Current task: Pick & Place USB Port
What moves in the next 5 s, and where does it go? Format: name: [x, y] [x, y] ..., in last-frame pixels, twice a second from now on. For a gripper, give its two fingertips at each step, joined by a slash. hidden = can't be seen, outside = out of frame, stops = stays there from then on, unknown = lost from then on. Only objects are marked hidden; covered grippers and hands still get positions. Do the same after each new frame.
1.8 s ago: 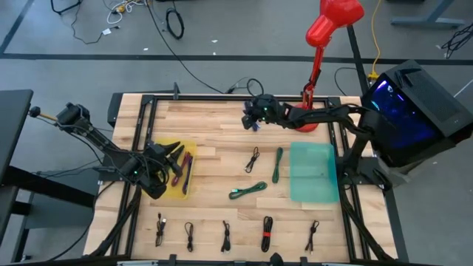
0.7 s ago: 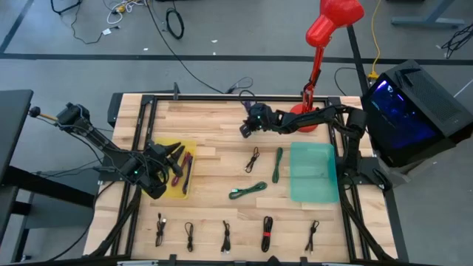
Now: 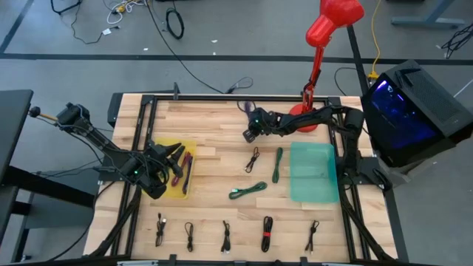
purple coiled cable: [250, 115] [242, 119] [215, 121] [188, 140] [190, 140] [189, 150] [187, 157] [183, 159] [174, 172] [178, 157] hidden
robot's left gripper: [182, 144]/[186, 147] [182, 144]/[186, 147] [183, 144]/[186, 147] [194, 150]/[197, 155] [195, 150]/[198, 155] [197, 154]/[198, 160] [199, 154]/[199, 155] [191, 155]/[191, 156] [179, 167]/[180, 168] [185, 149]/[186, 149] [165, 166]/[166, 166]
robot's right gripper: [249, 129]/[254, 126] [248, 131]/[248, 131] [223, 128]/[223, 128] [203, 145]/[203, 145] [208, 147]/[208, 147] [208, 158]/[208, 158] [206, 158]/[206, 158] [216, 149]/[216, 144] [228, 140]/[229, 135] stops

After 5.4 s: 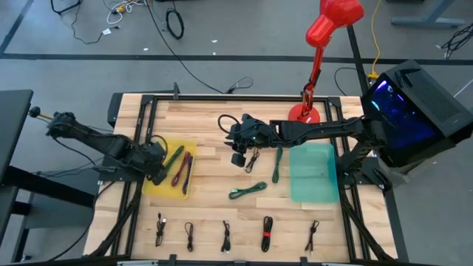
green coiled cable: [277, 165] [277, 165] [277, 165] [277, 165] [277, 165] [277, 165] hidden hidden [265, 158] [256, 137] [247, 126]
robot's left gripper: [163, 168]/[164, 169] [165, 169]/[167, 171] [176, 160]/[179, 165] [198, 166]/[199, 172] [206, 166]/[208, 172] [208, 166]/[210, 172] [208, 166]/[210, 172] [208, 165]/[210, 172] [208, 165]/[210, 171] [210, 159]/[212, 165] [221, 144]/[223, 151]
robot's right gripper: [225, 143]/[226, 138] [224, 143]/[225, 139] [225, 153]/[225, 148] [240, 176]/[241, 172] [264, 174]/[267, 171] [271, 174]/[274, 171] [273, 174]/[278, 170] [271, 178]/[276, 175] [276, 177]/[276, 177] [268, 149]/[268, 149] [253, 133]/[253, 133]

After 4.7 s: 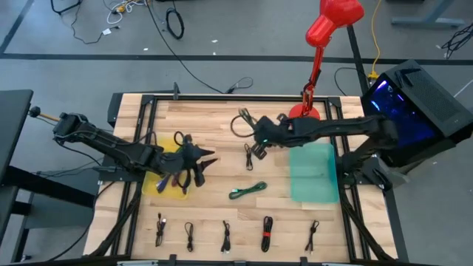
green coiled cable: [250, 123] [245, 128] [240, 136] [235, 139] [233, 141] [232, 144] [230, 145] [196, 147] [174, 155] [171, 163] [172, 168]
robot's left gripper: [215, 153]/[217, 159] [223, 137]/[225, 145] [228, 134]/[228, 142] [231, 138]/[230, 145] [233, 138]/[232, 146] [233, 141]/[232, 147] [234, 145]/[234, 146] [193, 145]/[194, 146] [170, 156]/[171, 156] [169, 164]/[169, 164] [168, 162]/[172, 165]
robot's right gripper: [260, 135]/[260, 135] [251, 139]/[251, 139] [241, 147]/[241, 147] [239, 149]/[239, 149] [236, 151]/[236, 151] [234, 152]/[234, 152] [236, 154]/[236, 153] [253, 157]/[255, 154] [253, 174]/[254, 171] [247, 179]/[248, 177] [243, 176]/[243, 173]

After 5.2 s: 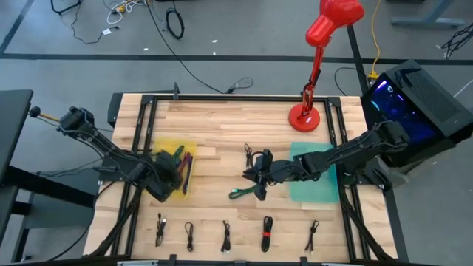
green coiled cable: [248, 191] [248, 191] [248, 191] [248, 191] [248, 191] [248, 191] [249, 191] [250, 191] [245, 184] [227, 174] [183, 169]
robot's left gripper: [174, 164]/[179, 169] [212, 177]/[214, 185] [233, 179]/[234, 187] [240, 181]/[240, 189] [244, 184]/[245, 192] [246, 185]/[247, 192] [245, 189]/[246, 196] [243, 192]/[243, 193] [240, 185]/[240, 185] [221, 176]/[221, 176] [178, 175]/[178, 175]
robot's right gripper: [242, 176]/[243, 173] [241, 176]/[242, 173] [239, 167]/[240, 164] [254, 156]/[255, 153] [269, 148]/[270, 145] [269, 146]/[270, 143] [269, 146]/[270, 144] [269, 146]/[270, 144] [270, 147]/[271, 144] stops

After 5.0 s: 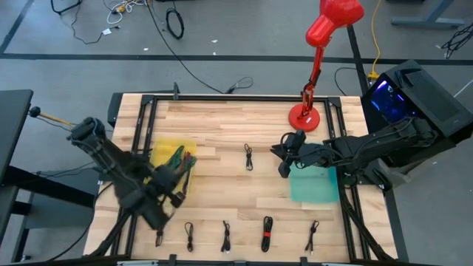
green coiled cable: [183, 169] [178, 166] [173, 164] stops
robot's left gripper: [178, 175]/[178, 175] [167, 168]/[167, 168] [166, 164]/[169, 165] [176, 161]/[181, 165] [188, 167]/[192, 172] [191, 171]/[195, 177] stops
robot's right gripper: [270, 150]/[272, 147] [268, 150]/[269, 147] [267, 152]/[268, 150] [252, 152]/[254, 150] [243, 153]/[246, 149] [242, 158]/[246, 154] [247, 159]/[252, 155] [247, 163]/[251, 158] [245, 164]/[249, 160] [247, 167]/[251, 163] [254, 167]/[258, 163]

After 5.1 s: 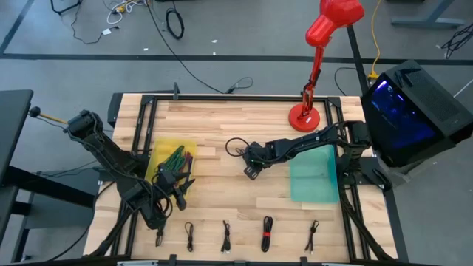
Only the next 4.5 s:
thin black USB cable: [248, 155] [248, 154] [256, 148] [282, 152] [305, 166] [317, 178] [322, 191] stops
robot's right gripper: [253, 166]/[257, 162] [257, 165]/[257, 164] [261, 157]/[261, 157] [293, 161]/[293, 161] [316, 179]/[316, 179] [327, 187]/[327, 187] [325, 186]/[328, 185] [315, 212]/[319, 210] [317, 232]/[319, 231] [314, 239]/[316, 237]

